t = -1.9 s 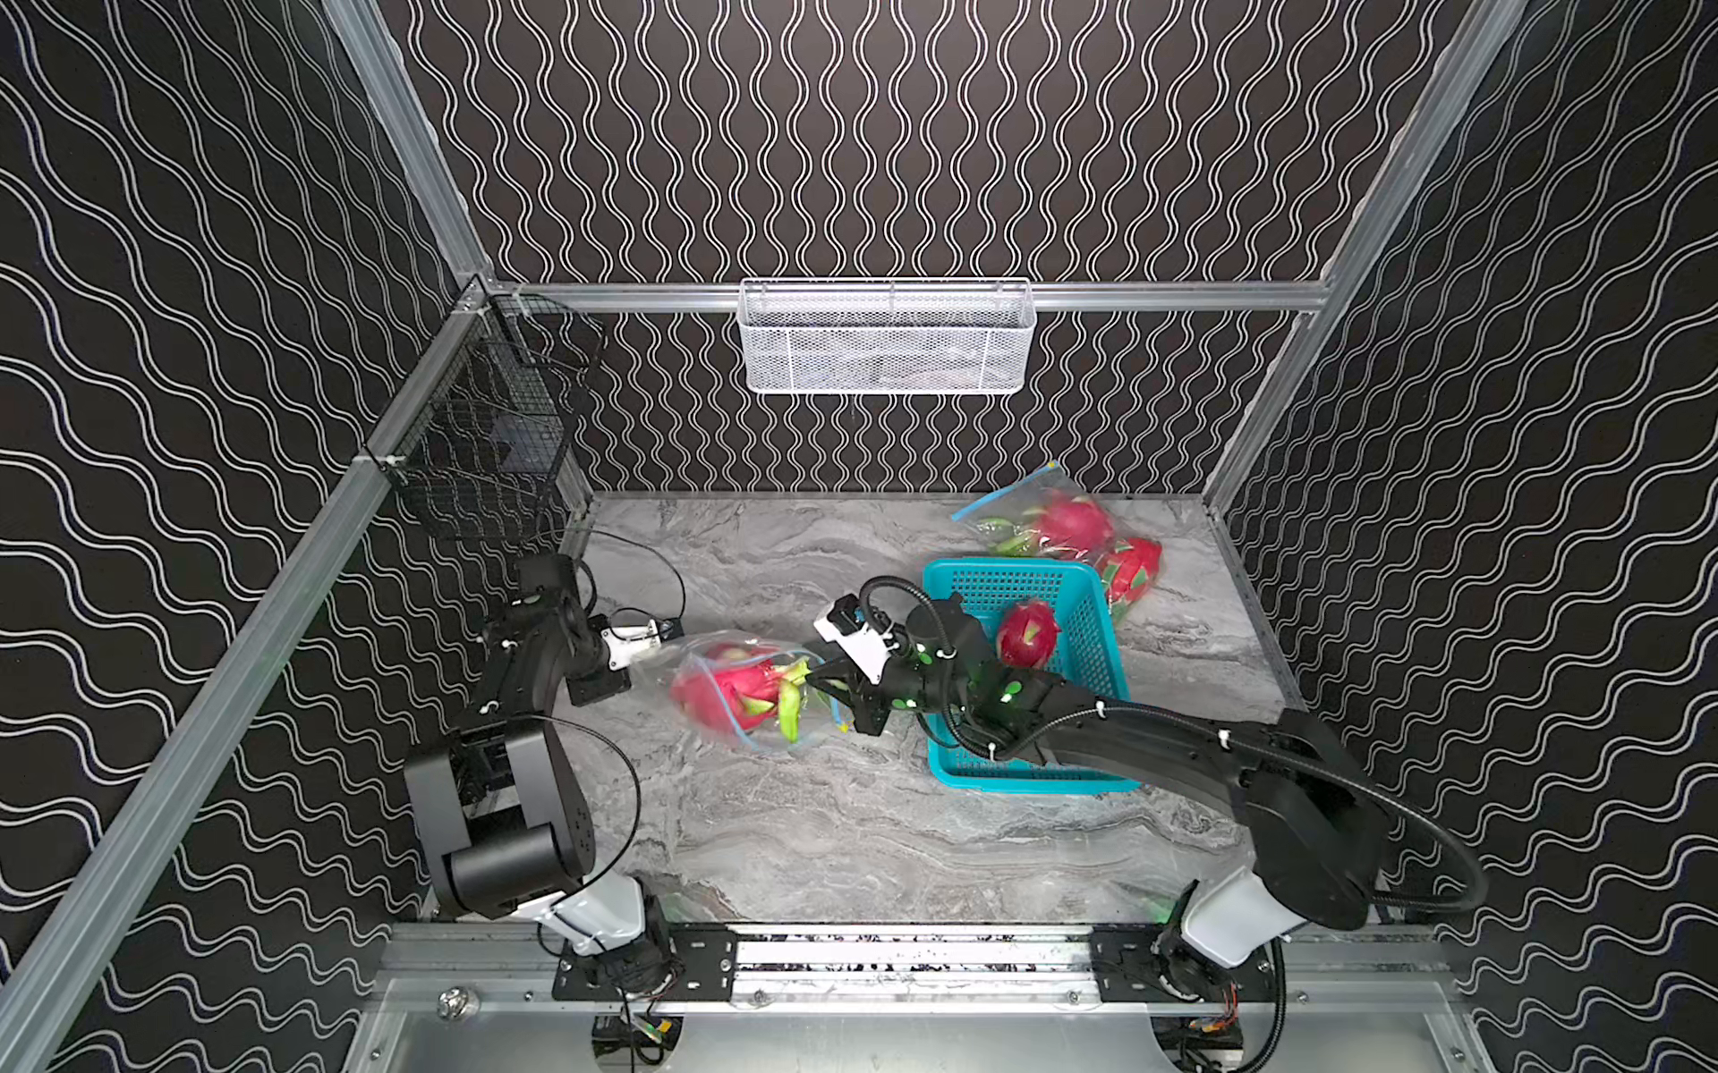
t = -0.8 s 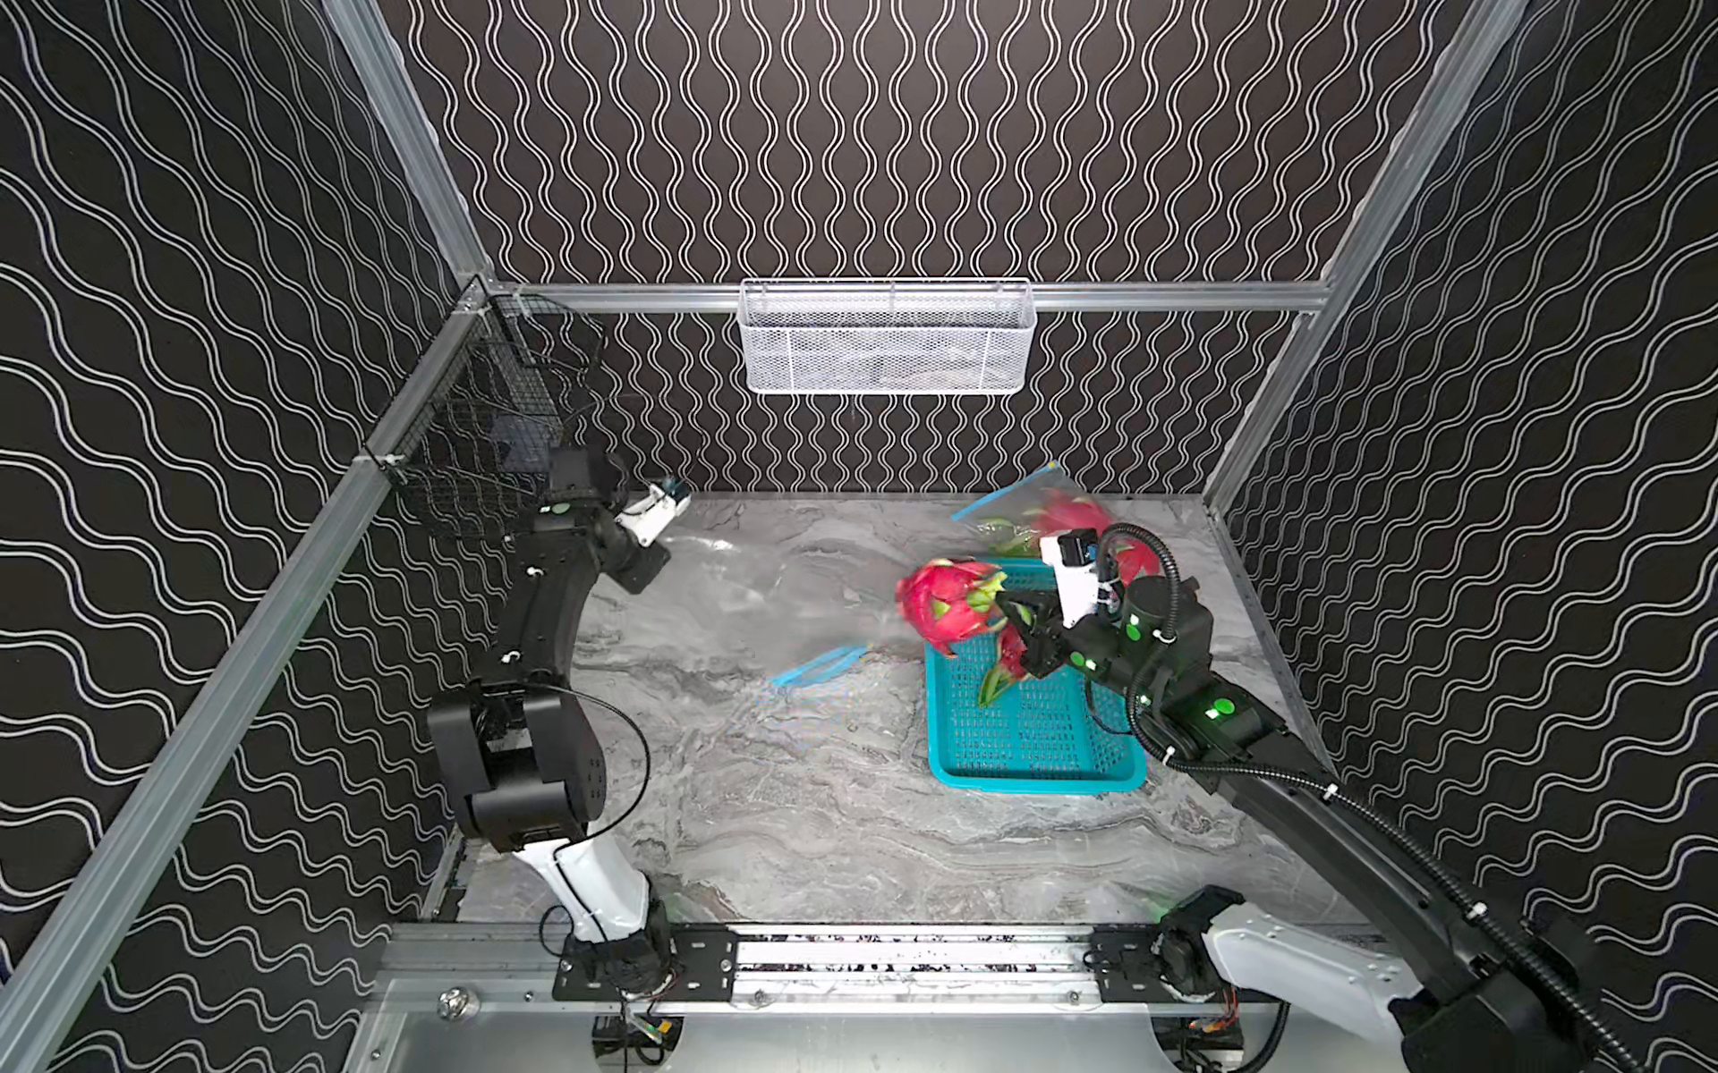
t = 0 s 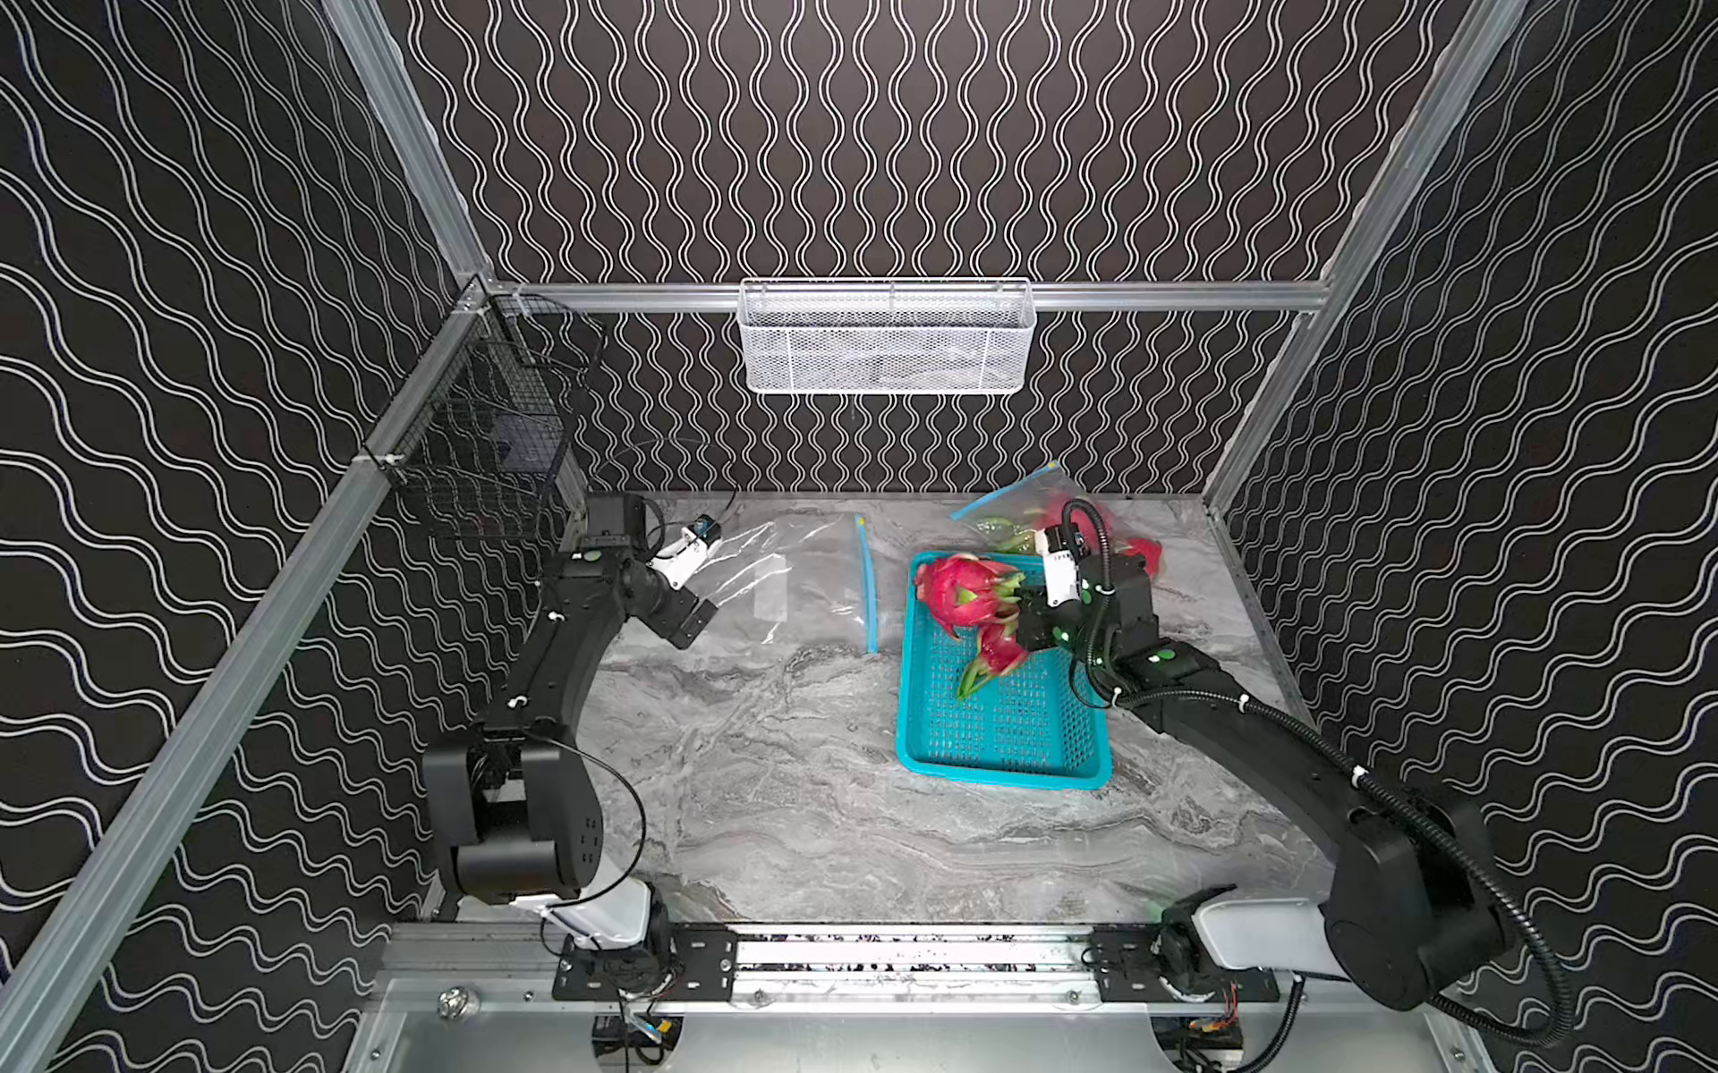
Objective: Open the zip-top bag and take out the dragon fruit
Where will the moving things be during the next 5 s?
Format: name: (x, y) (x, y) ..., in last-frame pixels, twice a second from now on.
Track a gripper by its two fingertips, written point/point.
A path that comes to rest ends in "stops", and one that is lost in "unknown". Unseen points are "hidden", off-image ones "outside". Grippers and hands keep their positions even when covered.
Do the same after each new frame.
large pink dragon fruit with green stem: (966, 593) (961, 633) (962, 652) (963, 671) stops
clear zip-top bag with yellow slider: (1060, 536) (1060, 536) (1060, 536) (1060, 536) (1060, 536) (1054, 532) (1069, 503) (1090, 491) (1004, 451) (888, 552) (772, 653)
large pink dragon fruit with green stem: (1066, 526) (1066, 526) (1066, 526) (1066, 526) (1066, 526) (1059, 524) (1066, 499) (1079, 502) (980, 475) (868, 567) (755, 660)
small red dragon fruit: (1127, 569) (1127, 569) (1127, 569) (1127, 569) (1127, 569) (1123, 564) (1133, 510) (1141, 472) (1060, 421) (943, 524) (826, 626)
robot's left gripper: (656, 578)/(705, 620) (691, 586)/(731, 627) (696, 591)/(741, 623) (699, 623)/(744, 650) (694, 634)/(739, 664) (692, 631)/(737, 662) (690, 629)/(735, 661) (688, 625)/(734, 658) (679, 612)/(728, 647) (634, 598)/(682, 610) (627, 635)/(673, 646)
robot's right gripper: (1016, 594)/(1016, 594) (979, 655)/(995, 650) (998, 596)/(1064, 588) (1164, 505)/(1218, 540) (1116, 587)/(1145, 628) (1082, 588)/(1095, 619) (1104, 538)/(1104, 538) (1122, 473)/(1122, 474) (1038, 442)/(1038, 442) (834, 564)/(834, 564) (791, 660)/(793, 659)

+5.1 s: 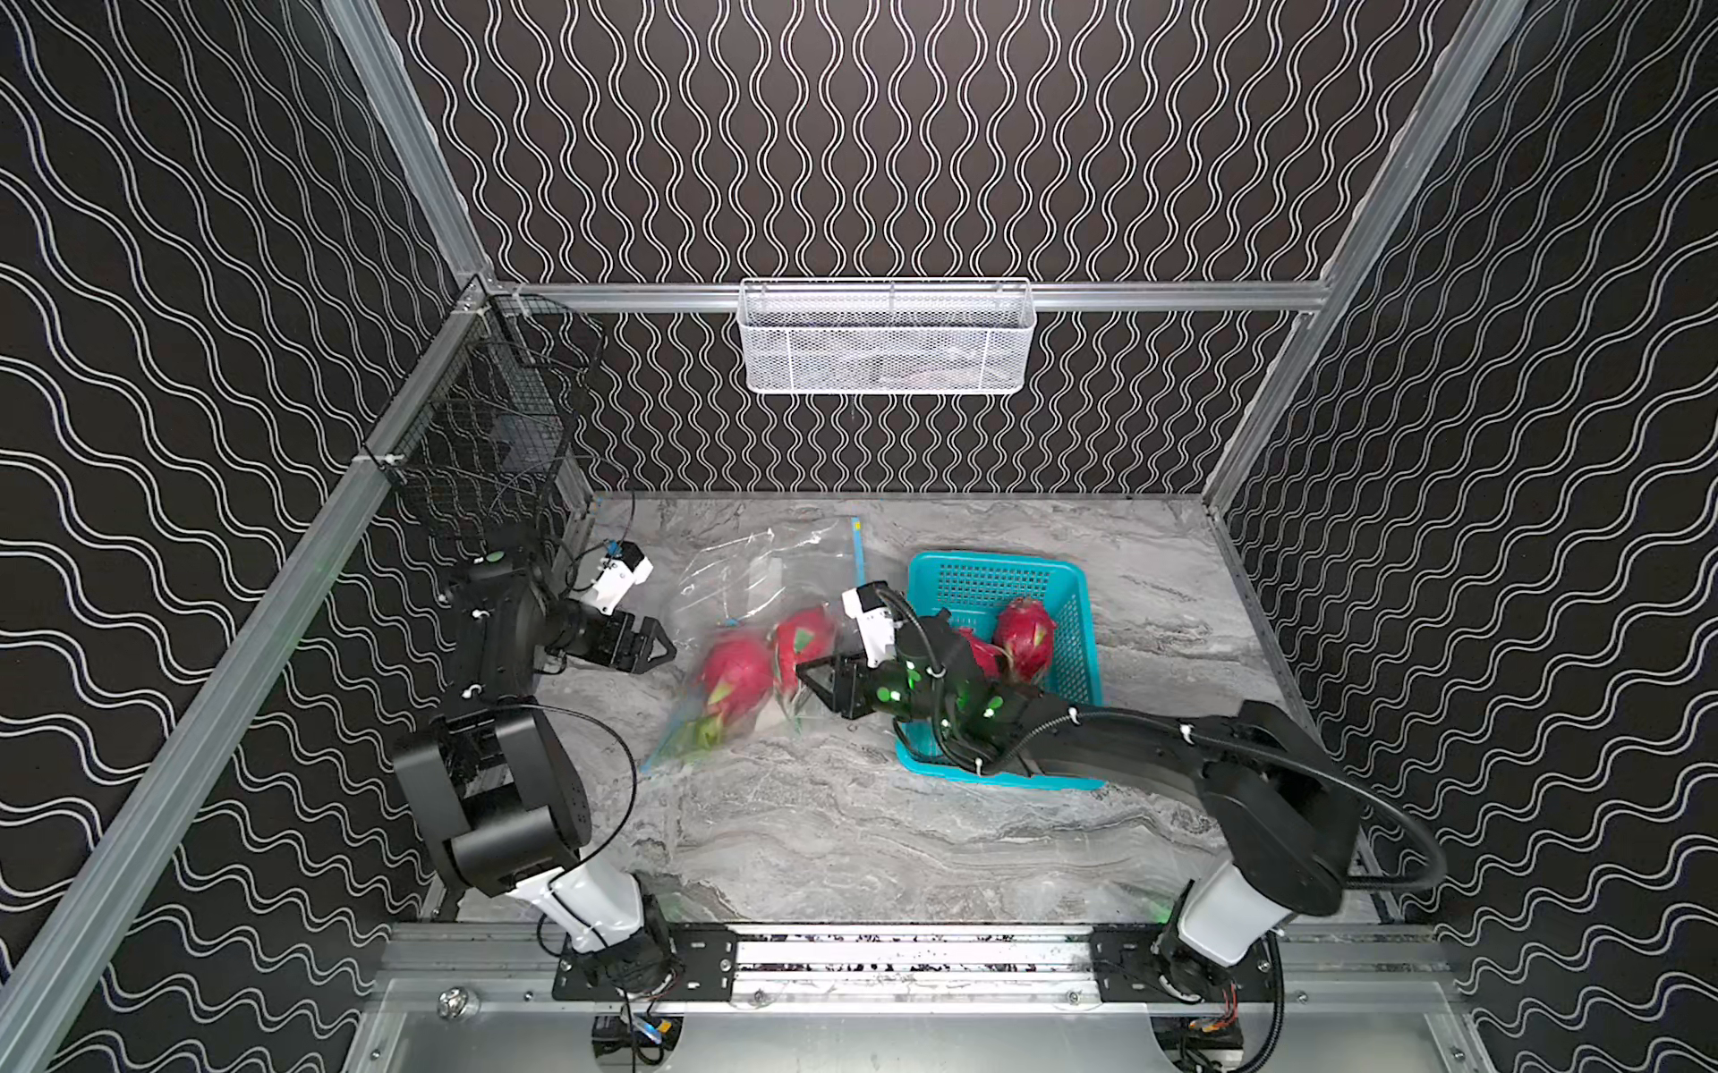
clear zip-top bag with yellow slider: (749, 673) (756, 690) (761, 700) (761, 686) (781, 671) (754, 641) (768, 687) (778, 680) (824, 671) (846, 676) (848, 705)
large pink dragon fruit with green stem: (733, 679) (743, 682) (753, 682) (766, 676) (797, 673) (768, 649) (784, 684) (787, 677) (825, 668) (829, 675) (827, 711)
small red dragon fruit: (803, 646) (824, 681) (839, 710) (837, 719) (848, 722) (752, 681) (754, 716) (764, 718) (804, 702) (809, 693) (803, 727)
robot's left gripper: (627, 641)/(673, 654) (644, 665)/(686, 683) (668, 675)/(694, 682) (691, 643)/(692, 644) (731, 613)/(731, 613) (762, 581)/(763, 582) (793, 632)/(794, 632) (806, 635)/(807, 635) (694, 538)/(729, 569) (713, 567)/(728, 622) (739, 595)/(742, 650)
robot's right gripper: (796, 671)/(814, 667) (838, 740)/(868, 732) (854, 737)/(886, 727) (837, 674)/(873, 661) (832, 618)/(875, 598) (807, 573)/(851, 570) (787, 597)/(831, 604) (812, 597)/(816, 598) (813, 573)/(813, 573) (796, 618)/(796, 617) (788, 629)/(788, 629)

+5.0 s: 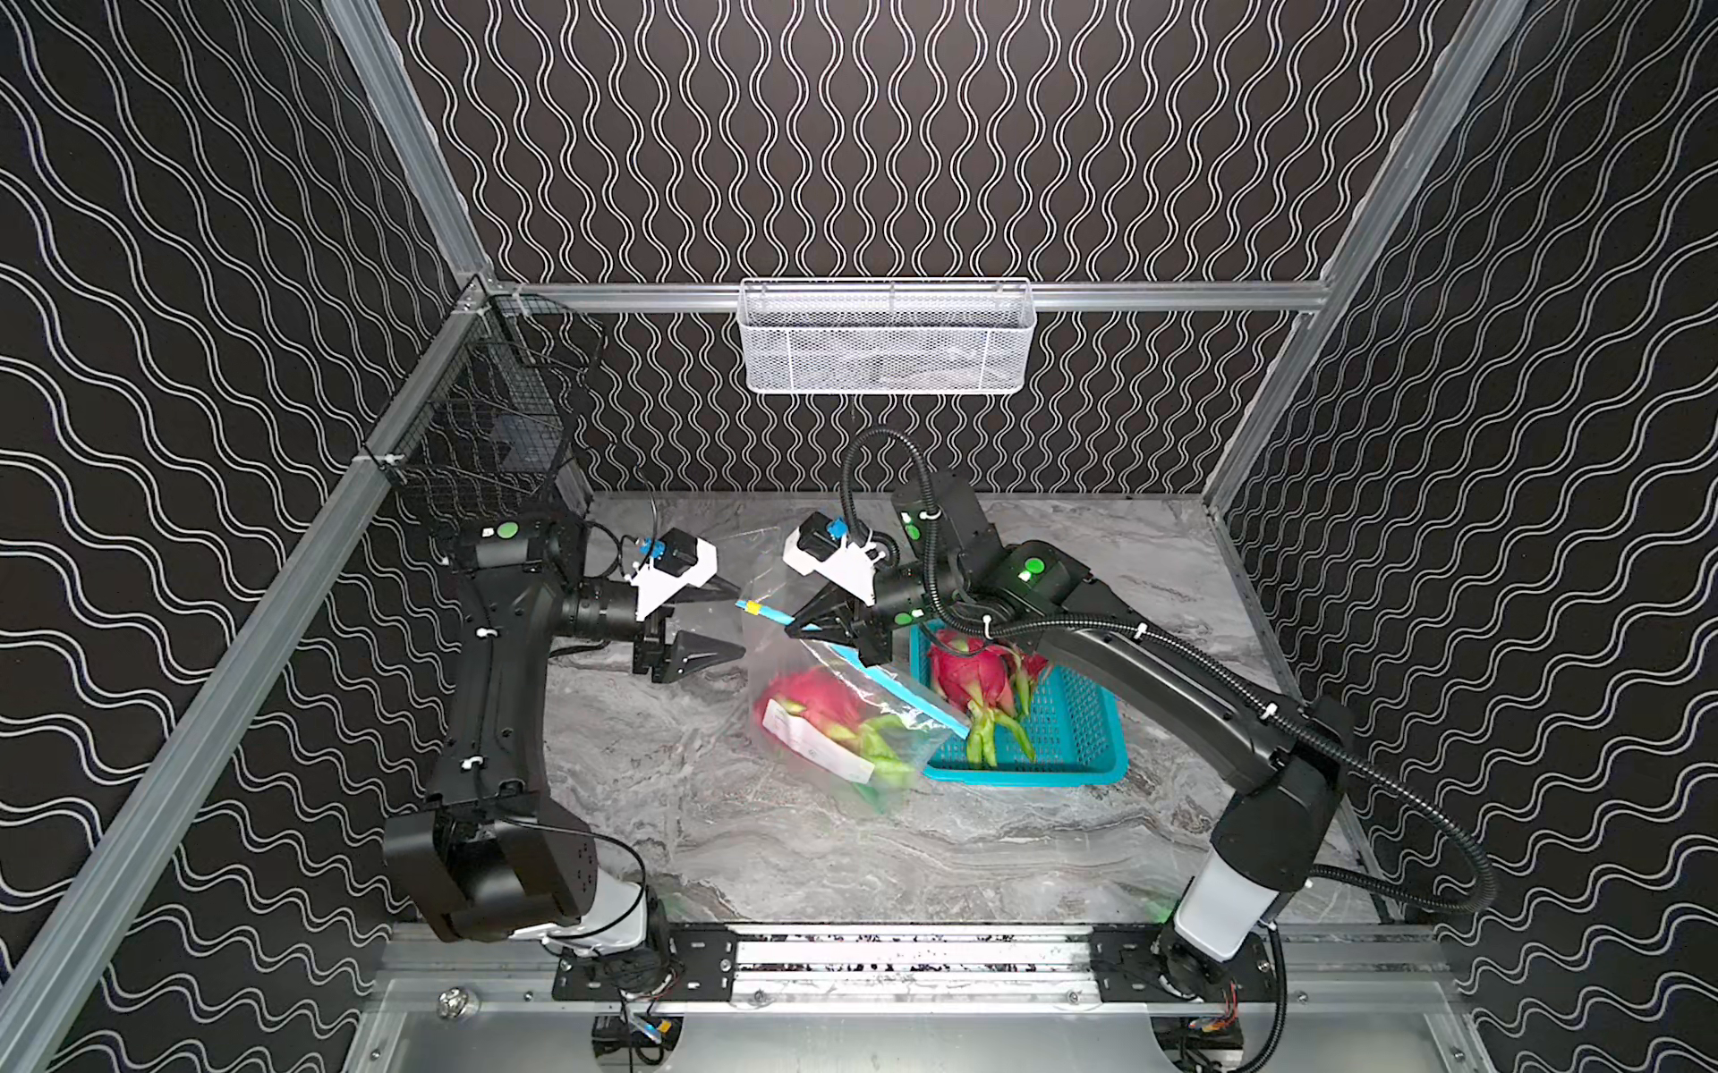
clear zip-top bag with yellow slider: (848, 705) (835, 700) (835, 731) (835, 740) (835, 740) (835, 739) (833, 732) (830, 717) (812, 703) (801, 691) (819, 713)
large pink dragon fruit with green stem: (827, 711) (805, 700) (808, 736) (808, 743) (808, 743) (808, 742) (808, 735) (808, 722) (797, 710) (784, 699) (794, 710)
small red dragon fruit: (803, 727) (784, 716) (782, 761) (781, 770) (779, 766) (780, 765) (780, 759) (779, 746) stops
robot's left gripper: (738, 595)/(742, 650) (756, 611)/(756, 650) (754, 639)/(754, 641) (754, 643)/(754, 643) (752, 646)/(752, 647) (747, 632)/(749, 651) (745, 643)/(745, 644) (736, 622)/(736, 623) (709, 592)/(710, 593) (706, 583)/(706, 584) (741, 633)/(742, 634)
robot's right gripper: (788, 629)/(788, 629) (781, 637)/(781, 636) (797, 662)/(806, 601) (749, 669)/(755, 615) (748, 632)/(748, 629) (748, 633)/(749, 630) (755, 637)/(755, 634) (809, 639)/(810, 636) (874, 669)/(875, 666) (909, 695)/(915, 684) (847, 681)/(862, 640)

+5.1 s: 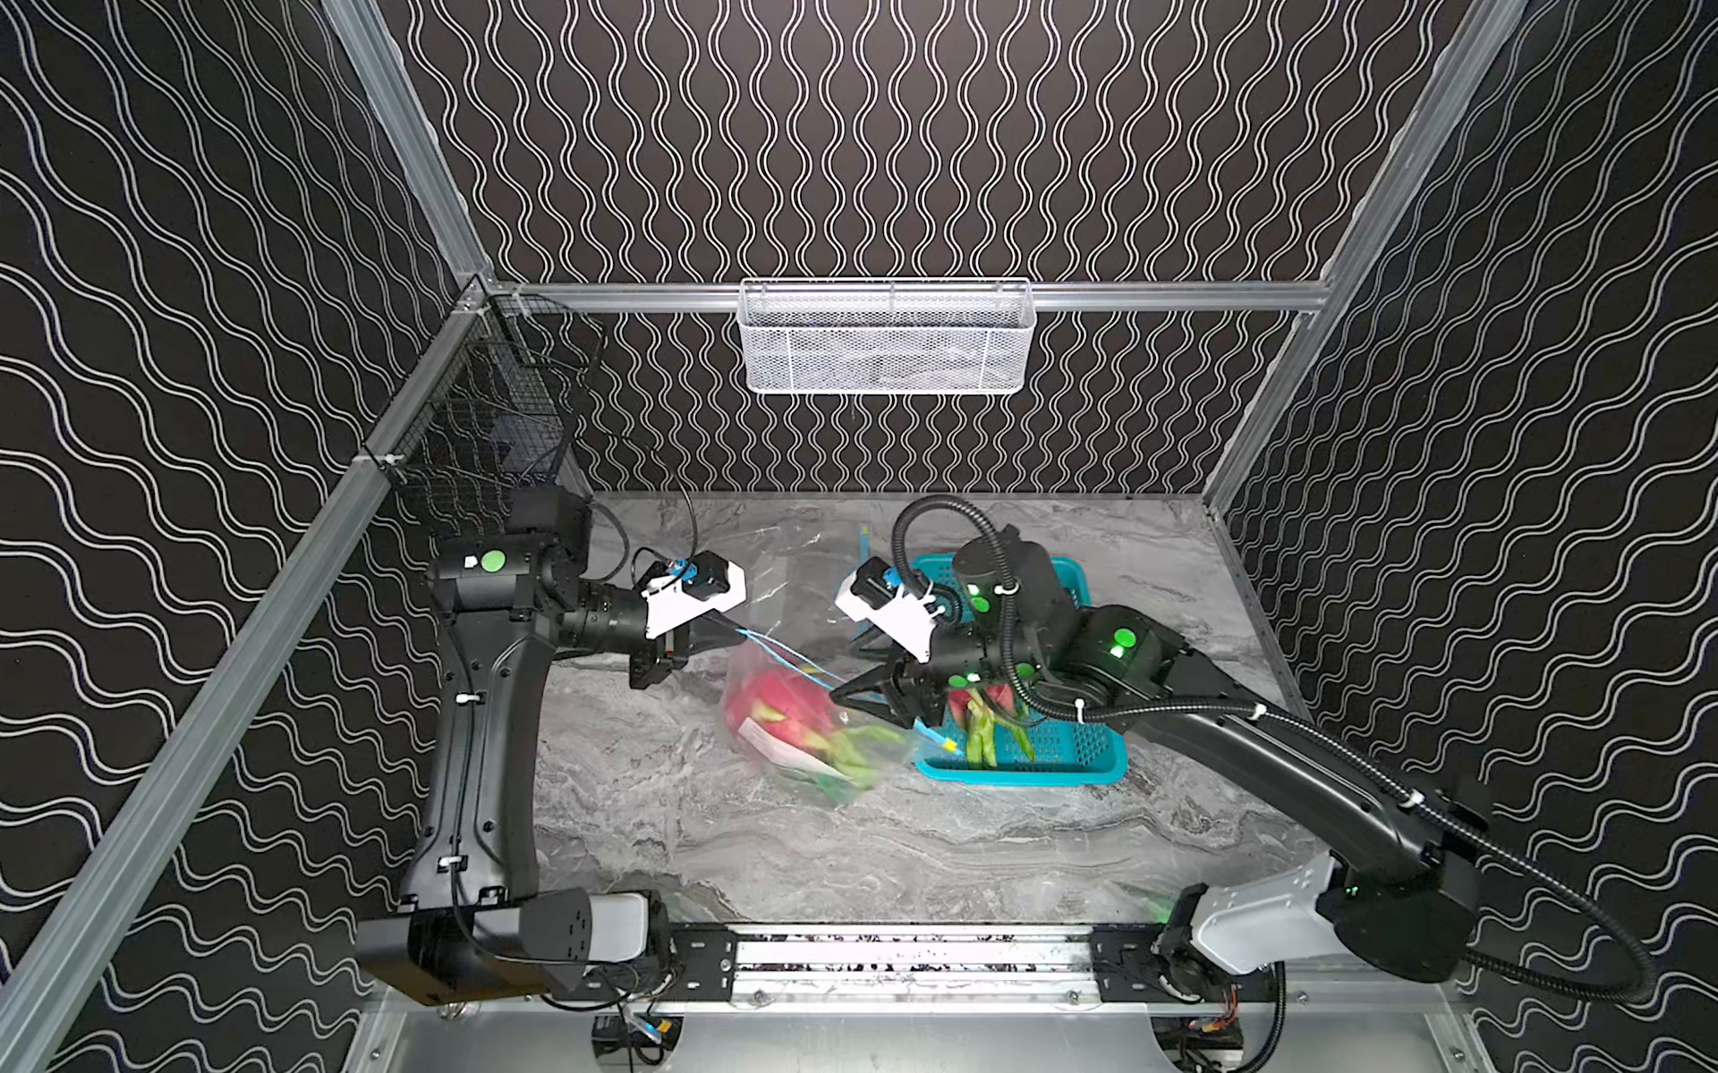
robot's left gripper: (743, 636)/(743, 637) (745, 644)/(745, 645) (745, 645)/(746, 646) (746, 643)/(746, 645) (771, 566)/(789, 611) (773, 617)/(773, 618) (772, 603)/(773, 604) (774, 616)/(775, 617) (777, 620)/(778, 620) (778, 629)/(778, 629) (782, 639)/(782, 640)
robot's right gripper: (834, 693)/(848, 653) (822, 685)/(837, 655) (828, 669)/(845, 643) (840, 663)/(848, 652) (807, 625)/(808, 623) (803, 628)/(804, 627) (777, 642)/(777, 641) (791, 657)/(791, 657) (825, 722)/(825, 722) (834, 770)/(847, 738) (825, 752)/(845, 720)

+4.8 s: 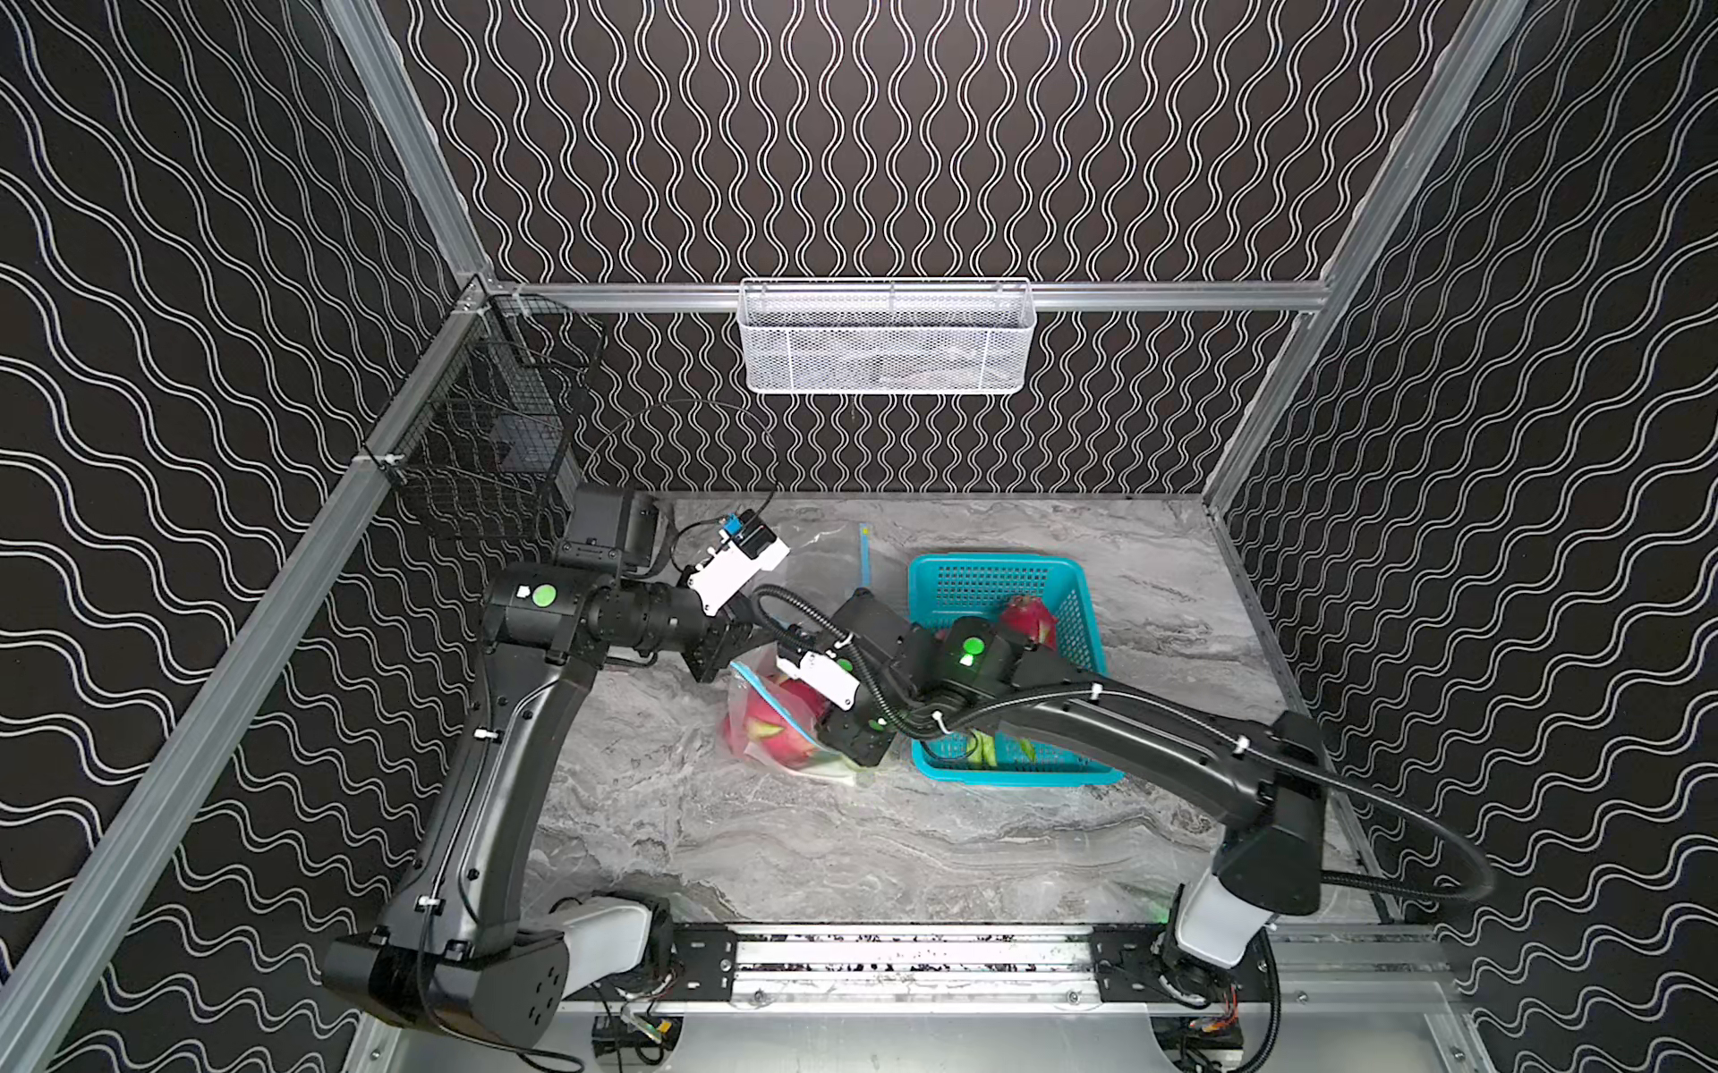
small red dragon fruit: (773, 732) (765, 730) (768, 739) (770, 746) (769, 750) (768, 754) (768, 754) (768, 754) (766, 752) (769, 745) (811, 769)
robot's left gripper: (780, 630)/(780, 630) (784, 646)/(784, 646) (789, 679)/(790, 679) (791, 686)/(791, 687) (793, 691)/(794, 692) (793, 693)/(793, 694) (792, 693)/(793, 694) (792, 691)/(792, 692) (790, 690)/(790, 691) (777, 666)/(778, 667) (765, 694)/(766, 695)
robot's right gripper: (825, 737)/(847, 704) (835, 742)/(851, 717) (832, 730)/(847, 699) (813, 738)/(828, 694) (811, 716)/(818, 680) (807, 687)/(815, 671) (788, 732)/(801, 700) (768, 684)/(777, 673) (764, 670)/(765, 669) (802, 671)/(802, 671) (819, 648)/(819, 648)

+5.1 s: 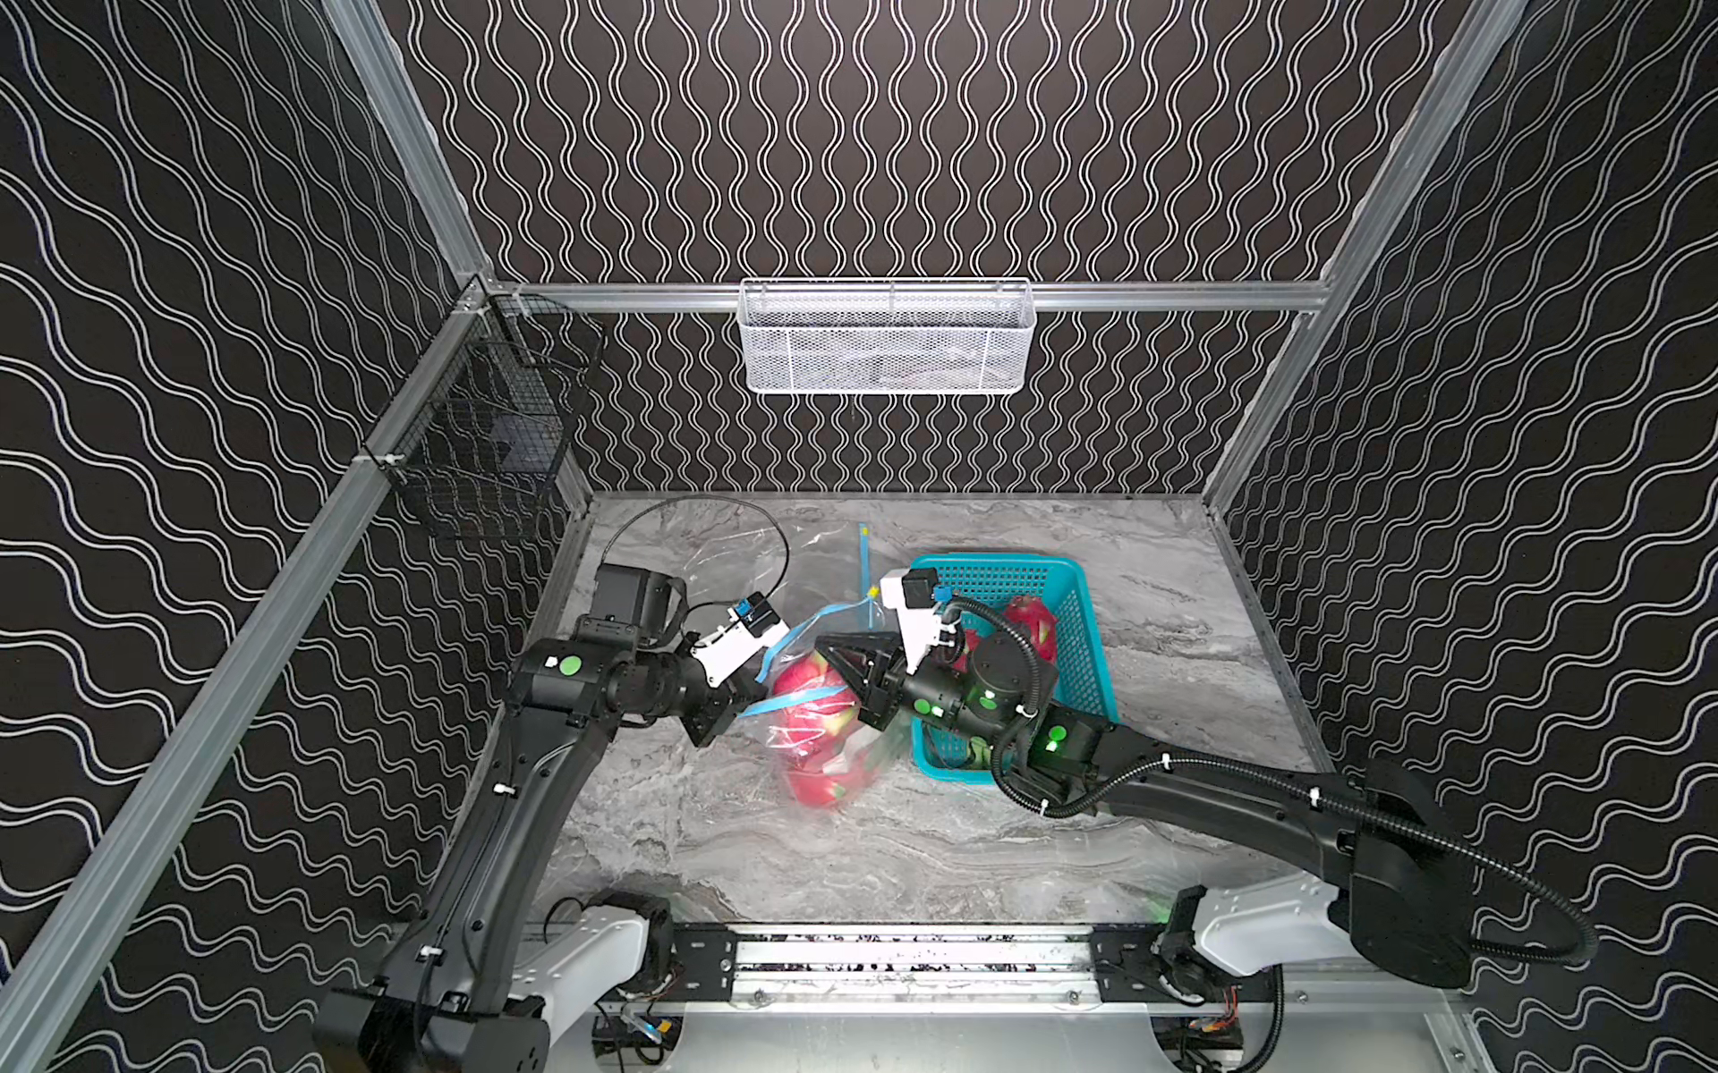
clear zip-top bag with yellow slider: (821, 703) (821, 675) (825, 651) (852, 631) (821, 691) (803, 697) (789, 630) (793, 625) (803, 632) (824, 641) (827, 644)
large pink dragon fruit with green stem: (816, 697) (818, 646) (822, 604) (815, 592) (826, 612) (928, 561) (1000, 575) (1003, 593) (986, 598) stops
small red dragon fruit: (821, 775) (823, 721) (831, 688) (884, 674) (804, 758) (782, 784) (775, 709) stops
robot's left gripper: (764, 694)/(765, 694) (785, 678)/(787, 682) (777, 693)/(780, 699) (757, 608)/(758, 609) (795, 646)/(795, 647) (770, 658)/(770, 658) (752, 587)/(752, 588) (760, 628)/(761, 629) (788, 662)/(788, 663) (820, 685)/(820, 686) (824, 694)/(824, 694)
robot's right gripper: (820, 638)/(820, 638) (839, 564)/(839, 564) (857, 521)/(857, 521) (827, 509)/(827, 509) (852, 545)/(852, 545) (942, 476)/(942, 476) (1024, 512)/(1024, 512) (1010, 540)/(1010, 541) (977, 548)/(980, 550) (1005, 534)/(1036, 538) (850, 651)/(857, 648)

